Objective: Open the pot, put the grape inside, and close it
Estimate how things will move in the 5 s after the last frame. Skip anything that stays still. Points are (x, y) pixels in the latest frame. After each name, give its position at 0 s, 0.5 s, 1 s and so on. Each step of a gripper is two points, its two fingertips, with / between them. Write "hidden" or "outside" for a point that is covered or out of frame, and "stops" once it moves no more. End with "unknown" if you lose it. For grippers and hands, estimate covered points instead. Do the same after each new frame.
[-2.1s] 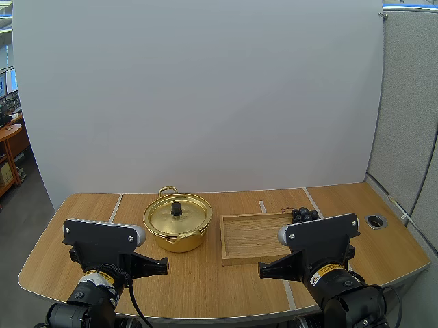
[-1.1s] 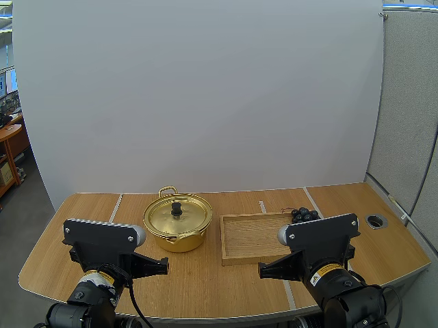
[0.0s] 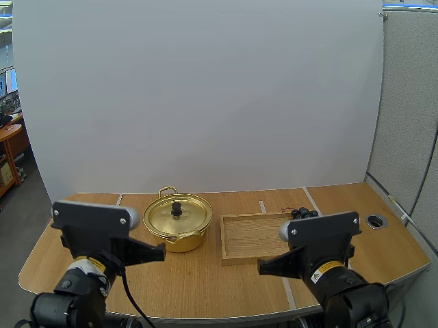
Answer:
robot's left gripper: (129, 224)/(129, 224) (115, 177)/(115, 177) (99, 142)/(99, 142) (96, 145)/(96, 145) (121, 149)/(121, 149) (121, 163)/(143, 166) (114, 170)/(153, 176) (113, 170)/(151, 177) (113, 171)/(151, 178) (130, 176)/(160, 193) (147, 166)/(172, 181)
robot's right gripper: (296, 244)/(296, 244) (309, 192)/(309, 192) (333, 155)/(333, 155) (340, 157)/(340, 157) (319, 166)/(319, 166) (303, 172)/(321, 170) (288, 171)/(332, 171) stops

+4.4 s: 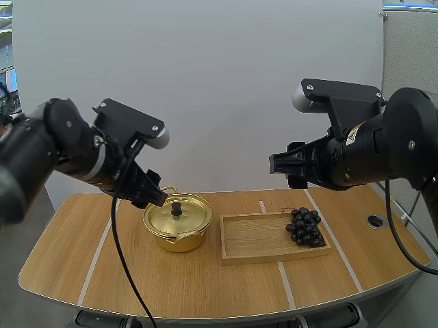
gold pot lid with black knob: (177, 215) (177, 215) (177, 215) (177, 215) (177, 215) (177, 215) (177, 215) (177, 206) (177, 166) (169, 105) (150, 26)
robot's left gripper: (126, 171)/(159, 188) (142, 167)/(168, 182) (168, 172)/(189, 186) (171, 188)/(189, 203) (175, 191)/(192, 205) (175, 195)/(192, 209) (176, 201)/(192, 215) (177, 207)/(183, 212) (177, 187)/(183, 192) (165, 83)/(174, 89) outside

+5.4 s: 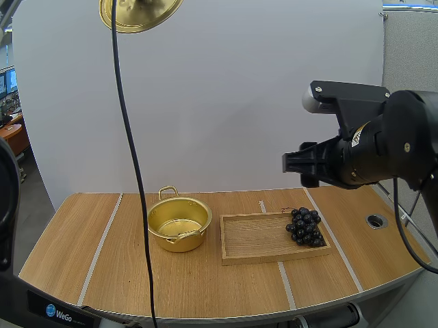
bunch of dark grapes: (305, 227) (305, 227) (305, 227) (305, 227) (305, 227) (305, 227) (305, 228) (305, 228) (304, 229) (303, 216) (293, 195)
robot's right gripper: (308, 170)/(352, 170) (297, 188)/(335, 187) (298, 190)/(331, 189) (300, 209)/(330, 211) (297, 222)/(326, 223) (295, 229)/(323, 230) (292, 233)/(320, 235) (292, 233)/(320, 235) (297, 233)/(314, 234) (300, 229)/(315, 230) (307, 188)/(315, 189)

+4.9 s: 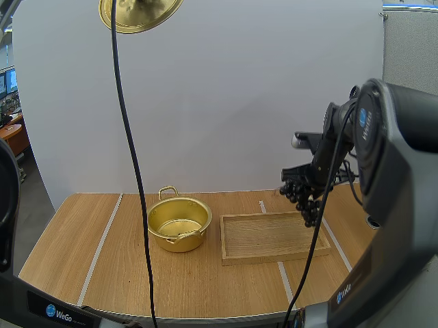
bunch of dark grapes: (302, 200) (260, 178) (218, 164) (186, 181) (177, 200) (177, 209) (178, 215) (177, 221) (175, 223) (175, 224) (174, 226)
robot's right gripper: (308, 196)/(317, 196) (273, 171)/(281, 170) (222, 147)/(229, 145) (187, 171)/(194, 169) (182, 190)/(188, 188) (182, 203)/(187, 200) (186, 211)/(191, 208) (186, 222)/(191, 219) (185, 222)/(190, 219) (174, 225)/(196, 216) (169, 204)/(195, 195)

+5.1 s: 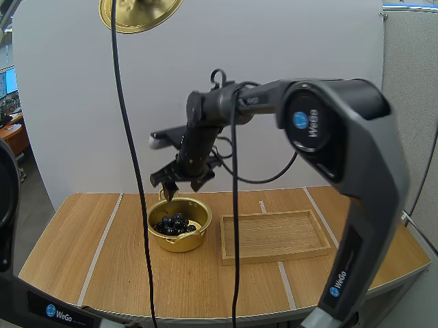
gold pot lid with black knob: (142, 0) (142, 0) (142, 0) (142, 0) (142, 0) (142, 0) (142, 0) (142, 0) (142, 0) (141, 0) (144, 12)
robot's right gripper: (169, 201)/(195, 191) (168, 166)/(197, 157) (182, 167)/(213, 156) (214, 164)/(249, 152) (250, 177)/(283, 167) (277, 188)/(277, 188) (287, 215)/(287, 215) (282, 218)/(282, 218) stops

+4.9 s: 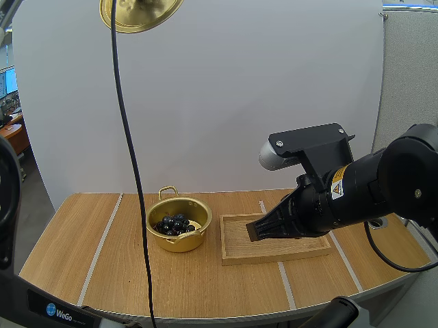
gold pot lid with black knob: (142, 0) (155, 58) (167, 115) (172, 162) (174, 185) (175, 206) (175, 211) (175, 213) stops
robot's left gripper: outside (148, 34)/(159, 39) (164, 106)/(173, 111) (169, 151)/(177, 157) (173, 170)/(180, 176) (173, 189)/(179, 195) (174, 201)/(180, 207) (172, 204)/(178, 210) (177, 206)/(183, 211) (177, 206)/(183, 211) (174, 190)/(191, 204)

